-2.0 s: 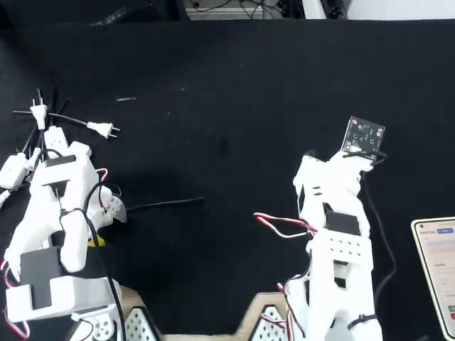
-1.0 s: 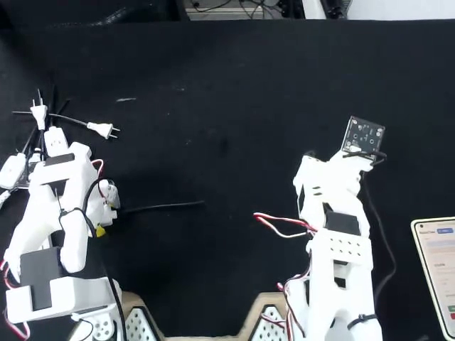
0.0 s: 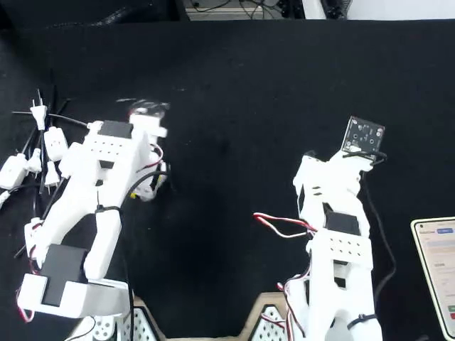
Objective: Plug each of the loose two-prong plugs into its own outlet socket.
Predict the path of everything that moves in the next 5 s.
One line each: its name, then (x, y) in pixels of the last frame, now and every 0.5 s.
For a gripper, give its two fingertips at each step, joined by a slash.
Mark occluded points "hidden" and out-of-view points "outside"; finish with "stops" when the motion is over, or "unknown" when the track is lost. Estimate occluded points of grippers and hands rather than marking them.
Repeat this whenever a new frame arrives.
white outlet socket with black cord: (156, 175) (169, 178) (170, 182) (165, 180) (162, 178) (162, 175) (163, 174) (171, 175) (183, 179) (190, 183) (191, 189)
left gripper: (135, 198)/(139, 181) (144, 201)/(137, 185) (145, 200)/(135, 188) (145, 191)/(135, 187) (144, 183)/(135, 186) (142, 180)/(134, 184) (142, 180)/(134, 182) (150, 179)/(140, 181) (164, 178)/(154, 180) (172, 176)/(159, 178) (181, 170)/(158, 172)
right gripper: (312, 151)/(340, 153) (312, 151)/(340, 153) (310, 150)/(338, 153) (306, 150)/(335, 152) (300, 151)/(329, 152) (283, 157)/(312, 156) (249, 145)/(272, 137) (231, 144)/(256, 137) (227, 153)/(252, 147) (227, 159)/(253, 153) (235, 157)/(262, 152)

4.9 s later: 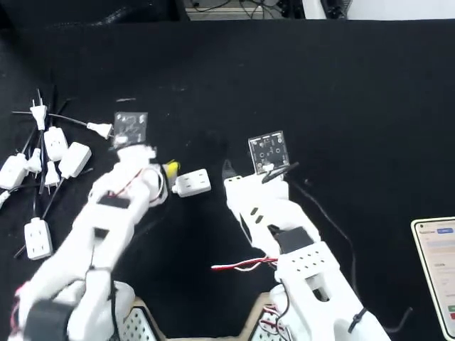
white outlet socket with black cord: (190, 183) (196, 213) (196, 213) (201, 207) (208, 199) stops
white two-prong plug with black cord: (4, 197) (4, 197) (4, 197) (4, 197) (4, 197) (4, 197) (4, 197) (4, 196) (3, 194) (1, 194) (12, 168)
left gripper: (176, 164)/(153, 167) (200, 193)/(178, 190) (186, 199)/(162, 193) (193, 221)/(171, 211) (189, 204)/(166, 196) (127, 182)/(100, 179) (55, 188)/(37, 189) (11, 192)/(0, 195) (8, 192)/(0, 194) (2, 196)/(0, 195) (25, 179)/(18, 175)
right gripper: (227, 159)/(253, 153) (269, 149)/(296, 149) stops

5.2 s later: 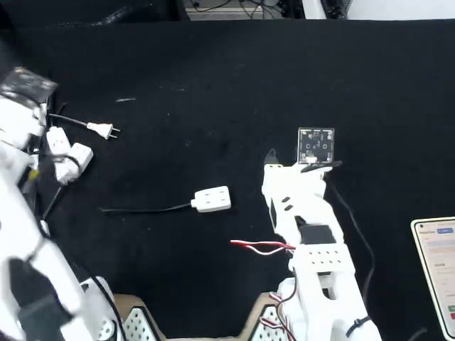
white two-prong plug with black cord: (16, 158) (125, 147) (205, 146) (241, 162) (242, 193) (241, 200) (241, 200) (241, 200) (242, 201) (245, 205) (272, 186)
white two-prong plug with black cord: (42, 115) (63, 113) stops
left gripper: (34, 173)/(26, 168) (126, 167)/(117, 162) (194, 173)/(186, 167) (226, 178)/(215, 172) (232, 180)/(214, 171) (166, 205)/(146, 199) (169, 199)/(162, 203) stops
right gripper: (273, 148)/(299, 149) (285, 148)/(311, 150) (309, 146)/(334, 152) (324, 145)/(349, 153) (323, 145)/(348, 153) (277, 152)/(303, 152) (242, 170)/(268, 167) (242, 193)/(266, 190) (239, 200)/(258, 198) (243, 201)/(252, 200) (268, 183)/(277, 183)

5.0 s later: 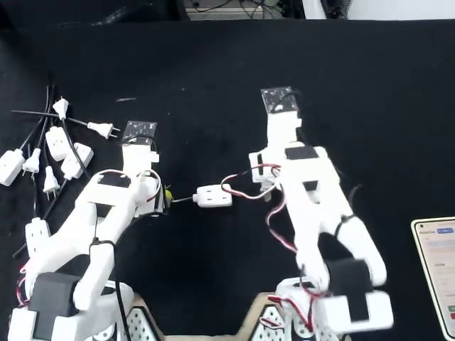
white two-prong plug with black cord: (272, 186) (270, 184) (268, 182) (267, 183) (266, 186) (259, 188) (251, 189) (248, 190) hidden (265, 210) (265, 211)
right gripper: (268, 183)/(277, 183) (266, 182)/(275, 180) (265, 181)/(273, 178) (264, 183)/(273, 178) (264, 185)/(274, 179) (260, 185)/(275, 179) (256, 186)/(275, 179) (255, 195)/(264, 181) (258, 208)/(256, 190) (263, 215)/(257, 199) (266, 218)/(261, 202)

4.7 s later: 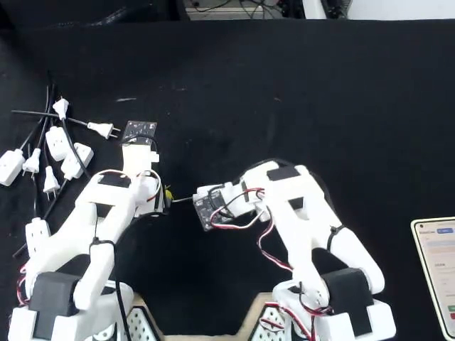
white two-prong plug with black cord: (265, 210) (265, 213) (266, 215) hidden hidden hidden (269, 205) (264, 204) (261, 199) stops
right gripper: (264, 217)/(257, 202) (266, 218)/(264, 202) (268, 220)/(268, 204) (268, 220)/(268, 208) (269, 220)/(267, 211) (269, 217)/(269, 209) (268, 213)/(273, 205) (264, 210)/(271, 203) (263, 208)/(270, 201) stops

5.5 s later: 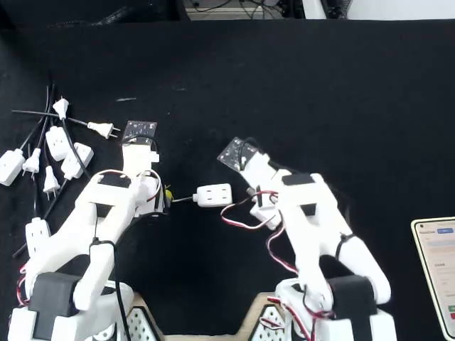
white outlet socket with black cord: (210, 196) (210, 196) (202, 193) (197, 190) (196, 190) (195, 190) hidden hidden hidden hidden hidden
white two-prong plug with black cord: (259, 199) (261, 192) hidden hidden hidden hidden hidden hidden (170, 182) stops
left gripper: (170, 198)/(164, 202) (169, 197)/(162, 201) (157, 190)/(139, 193) (145, 179)/(120, 182) (140, 168)/(111, 173) (140, 163)/(109, 167) (146, 164)/(116, 167) (153, 165)/(123, 166) (156, 167)/(126, 166) stops
right gripper: (260, 207)/(267, 200) (261, 201)/(268, 194) (225, 191)/(232, 185) (197, 188)/(204, 182) (190, 191)/(197, 185) (184, 193)/(191, 186) (179, 192)/(186, 186) (174, 191)/(182, 185) (171, 190)/(181, 183) (171, 188)/(184, 180) (171, 187)/(186, 178)

